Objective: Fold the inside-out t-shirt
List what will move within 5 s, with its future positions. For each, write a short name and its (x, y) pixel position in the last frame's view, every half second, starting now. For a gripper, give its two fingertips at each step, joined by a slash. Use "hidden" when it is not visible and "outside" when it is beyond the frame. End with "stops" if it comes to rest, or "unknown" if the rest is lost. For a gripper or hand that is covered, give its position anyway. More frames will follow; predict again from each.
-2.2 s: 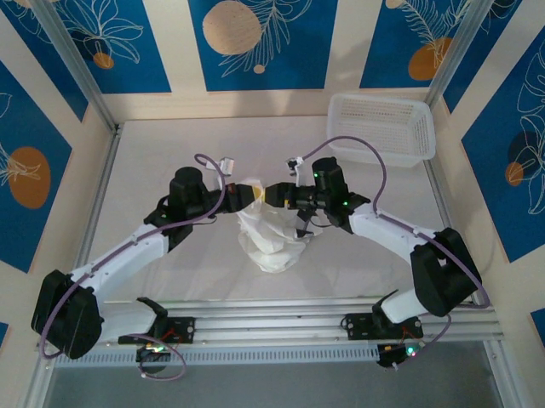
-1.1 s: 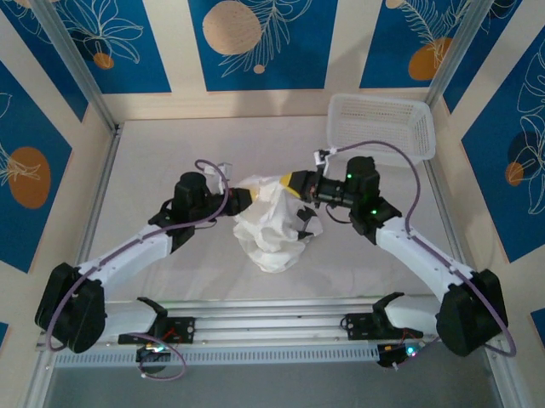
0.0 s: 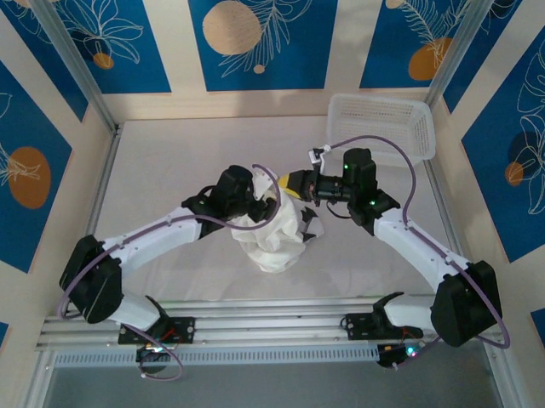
robot's left gripper: (263, 189)/(276, 201) (266, 181)/(266, 181) (271, 190)/(271, 190) (274, 189)/(274, 189) (267, 188)/(267, 188) (247, 188)/(255, 188) (272, 196)/(280, 199) (279, 188)/(281, 188) (284, 184)/(284, 184) (277, 192)/(277, 192) (259, 182)/(259, 182)
robot's right gripper: (280, 183)/(280, 183) (305, 178)/(305, 178) (312, 189)/(316, 194) (291, 196)/(296, 201) (292, 186)/(292, 186) (296, 171)/(296, 171) (290, 175)/(290, 175) (289, 176)/(289, 176) (307, 174)/(314, 180) (277, 198)/(287, 200) (325, 202)/(326, 203)

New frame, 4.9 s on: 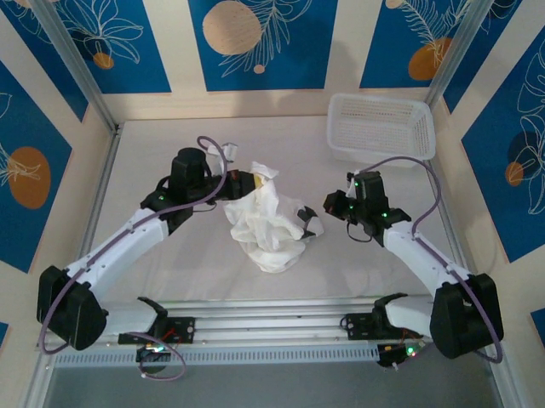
robot's left gripper: (259, 181)/(259, 181) (262, 186)/(262, 186) (255, 191)/(255, 191) (255, 190)/(255, 190) (256, 190)/(256, 190) (255, 191)/(255, 191) (255, 191)/(255, 191) (255, 191)/(255, 191) (255, 192)/(255, 192) (255, 193)/(255, 193) (247, 203)/(250, 202)
robot's right gripper: (325, 201)/(325, 201) (266, 208)/(276, 207) (309, 193)/(309, 193) (305, 200)/(316, 203) (272, 192)/(283, 189) (296, 194)/(308, 191) (312, 201)/(312, 201) (279, 188)/(290, 190) (274, 190)/(287, 191) (296, 193)/(296, 193) (314, 184)/(314, 184)

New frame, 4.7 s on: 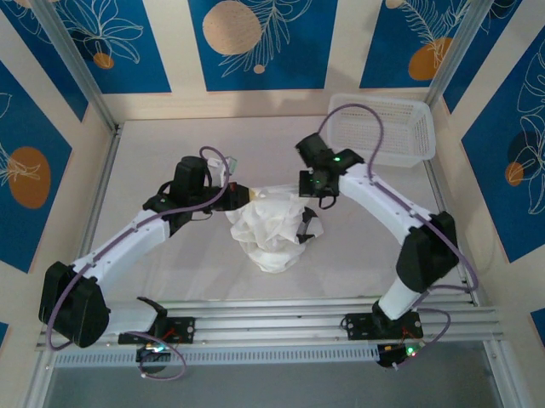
white t-shirt with black print: (272, 225) (274, 228) (274, 229) (275, 229) (273, 227) (273, 226) (272, 224) (269, 221) (257, 221) (243, 236) (241, 241)
robot's left gripper: (252, 194)/(252, 194) (245, 203)/(252, 204) (282, 198)/(292, 210) (273, 195)/(282, 204) (275, 184)/(283, 192) (282, 186)/(287, 191) (270, 172)/(270, 172) (257, 166)/(257, 166) (200, 172)/(200, 172) (150, 209)/(167, 212) (235, 179)/(251, 182)
robot's right gripper: (313, 189)/(313, 189) (303, 191)/(303, 191) (302, 187)/(302, 187) (307, 182)/(307, 182) (306, 183)/(306, 183) (306, 183)/(306, 183) (303, 195)/(305, 195) (284, 201)/(291, 199) (248, 221)/(262, 216) (271, 184)/(292, 179) (297, 201)/(318, 206)

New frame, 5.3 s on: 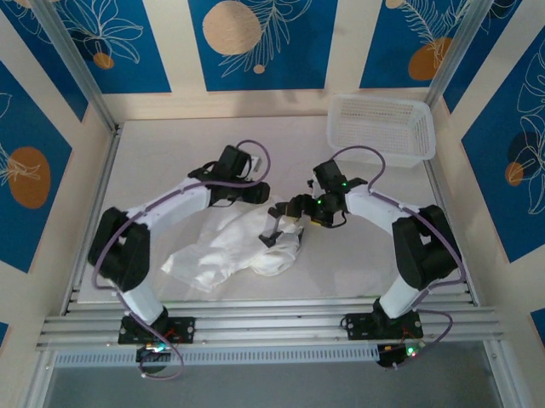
white t-shirt with black print: (241, 241) (246, 235) (256, 218) (270, 199) (270, 228) stops
robot's left gripper: (249, 190)/(265, 193) (253, 197)/(262, 201) (254, 142)/(254, 142) (203, 180)/(210, 180) (224, 201)/(237, 201) (228, 213)/(241, 213) (234, 209)/(248, 213) (247, 192)/(264, 209) (268, 206)/(268, 206) (260, 204)/(260, 204) (259, 204)/(259, 204)
robot's right gripper: (290, 215)/(309, 221) (287, 218)/(297, 221) (302, 179)/(302, 179) (273, 256)/(280, 248) (262, 209)/(278, 204) (257, 209)/(257, 209) (268, 197)/(268, 197) (265, 202)/(266, 202) (281, 198)/(284, 197) (283, 204)/(289, 203) (269, 208)/(271, 209)

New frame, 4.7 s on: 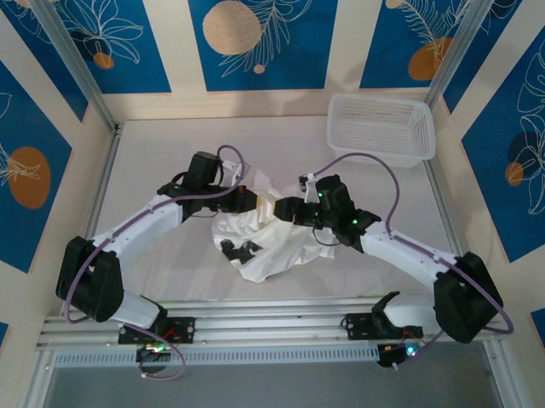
robot's left gripper: (259, 203)/(260, 203) (251, 200)/(251, 200) (235, 200)/(246, 206) (252, 206)/(260, 211) (256, 198)/(256, 198) (260, 201)/(260, 201) (254, 195)/(254, 195) (242, 191)/(248, 191) (248, 215)/(255, 218) (259, 206)/(272, 212) (258, 206)/(275, 221)
robot's right gripper: (274, 207)/(283, 209) (270, 204)/(270, 204) (278, 191)/(278, 191) (273, 192)/(273, 192) (300, 190)/(303, 193) (279, 218)/(287, 220) (267, 206)/(267, 206) (273, 203)/(273, 203) (276, 206)/(276, 206) stops

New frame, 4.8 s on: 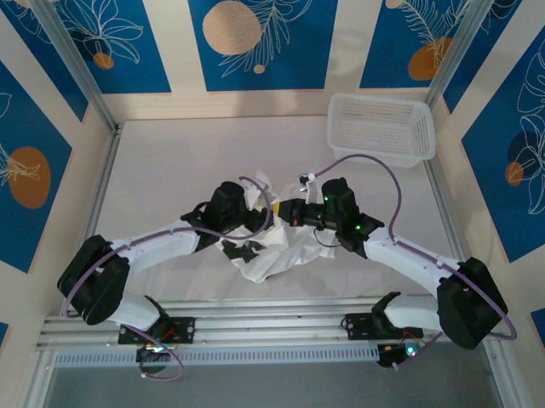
robot's left gripper: (257, 201)/(274, 212) (258, 200)/(267, 207) (254, 196)/(254, 196) (255, 203)/(255, 203) (213, 198)/(219, 200) (251, 200)/(266, 201) (255, 197)/(255, 197) (252, 186)/(252, 186) (234, 189)/(234, 189) (237, 196)/(240, 197) (241, 214)/(249, 216)
robot's right gripper: (275, 207)/(275, 207) (274, 204)/(274, 204) (292, 198)/(292, 198) (270, 214)/(283, 209) (290, 200)/(290, 200) (283, 208)/(283, 208) (279, 209)/(279, 209) (283, 218)/(294, 217) (283, 208)/(291, 206) (294, 213)/(295, 213) (286, 221)/(298, 222)

